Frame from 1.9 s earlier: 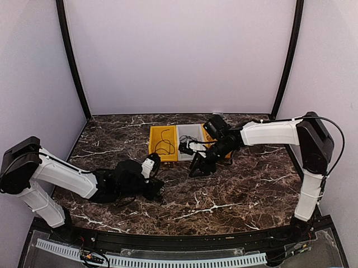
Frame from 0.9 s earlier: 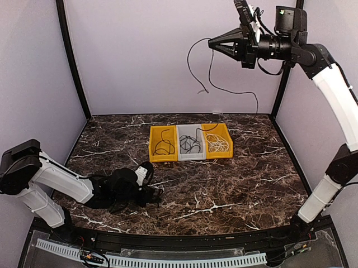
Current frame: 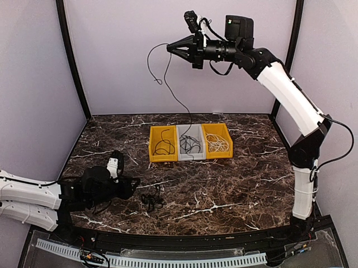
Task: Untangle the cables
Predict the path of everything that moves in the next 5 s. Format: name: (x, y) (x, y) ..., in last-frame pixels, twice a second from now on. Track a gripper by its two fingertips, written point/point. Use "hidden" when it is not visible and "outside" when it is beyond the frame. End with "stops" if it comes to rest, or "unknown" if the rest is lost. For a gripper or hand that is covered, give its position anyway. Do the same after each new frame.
thin black cable: (176, 99) (161, 93) (158, 93) (155, 91) (162, 101) (159, 96) (158, 97) (167, 125) (169, 130) (173, 137) (174, 139)
robot's left gripper: (132, 178)/(140, 180) (119, 177)/(127, 177) (119, 181)/(126, 181) (120, 182)/(127, 182) (120, 181)/(127, 180) (118, 182)/(125, 181) (118, 183)/(126, 182) (116, 181)/(123, 180) stops
robot's right gripper: (168, 49)/(168, 49) (163, 56)/(163, 56) (163, 59)/(163, 59) (154, 44)/(155, 44) (156, 57)/(156, 56) (155, 46)/(155, 45) (154, 54)/(154, 54) (156, 97)/(156, 97) (163, 111)/(163, 111) (167, 124)/(167, 124) (169, 133)/(172, 125)

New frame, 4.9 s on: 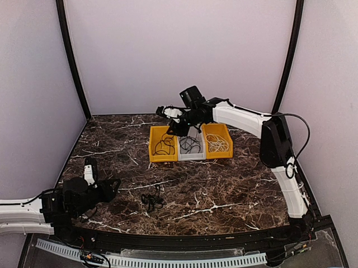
robot's right gripper: (168, 134)/(171, 126) (189, 116)/(194, 110) (193, 128)/(198, 124) (193, 129)/(195, 128) (192, 132)/(197, 128) (193, 128)/(198, 125) (193, 129)/(197, 127) (195, 131)/(195, 131) (178, 128)/(178, 128) (193, 128)/(200, 125) (193, 131)/(198, 128)

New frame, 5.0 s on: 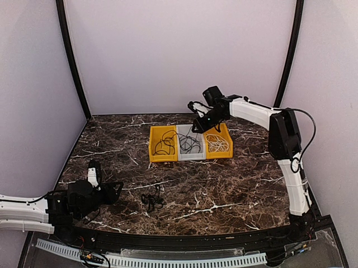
thin black cable: (177, 137) (171, 140) (164, 139) (164, 142) (163, 145) stops
thick black cable: (152, 199) (152, 199) (152, 199) (152, 199) (152, 199) (152, 199) (153, 200) (152, 200) (150, 199) (151, 193) (159, 163)
robot's left gripper: (116, 184)/(123, 184) (116, 185)/(123, 185) (116, 186)/(123, 185) (116, 186)/(123, 185) (115, 185)/(122, 184) (124, 193)/(132, 194) (140, 197)/(147, 199) (143, 199)/(144, 199) (140, 197)/(141, 197) (140, 195)/(141, 195) (133, 189)/(134, 189)
robot's right gripper: (193, 131)/(198, 129) (185, 131)/(186, 131) (171, 114)/(171, 114) (167, 124)/(167, 124) (167, 138)/(168, 138) (176, 137)/(182, 130) (161, 195)/(165, 186) (163, 192)/(163, 191) (154, 188)/(158, 183) (154, 189)/(154, 189) (181, 127)/(181, 127)

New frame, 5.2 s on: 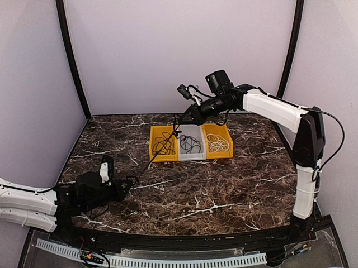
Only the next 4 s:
thick black cable: (163, 145) (164, 130) (163, 132) (164, 140) (165, 143) stops
robot's left gripper: (132, 184)/(132, 184) (139, 159)/(139, 159) (147, 140)/(147, 140) (148, 131)/(148, 131) (149, 124)/(150, 124) (152, 110)/(152, 110) (163, 125)/(163, 125) (163, 137)/(163, 137) (159, 133)/(165, 136)
robot's right gripper: (181, 120)/(181, 120) (174, 104)/(174, 104) (170, 116)/(170, 116) (167, 134)/(169, 133) (175, 128)/(181, 125) (214, 113)/(220, 109) (238, 130)/(245, 124) stops

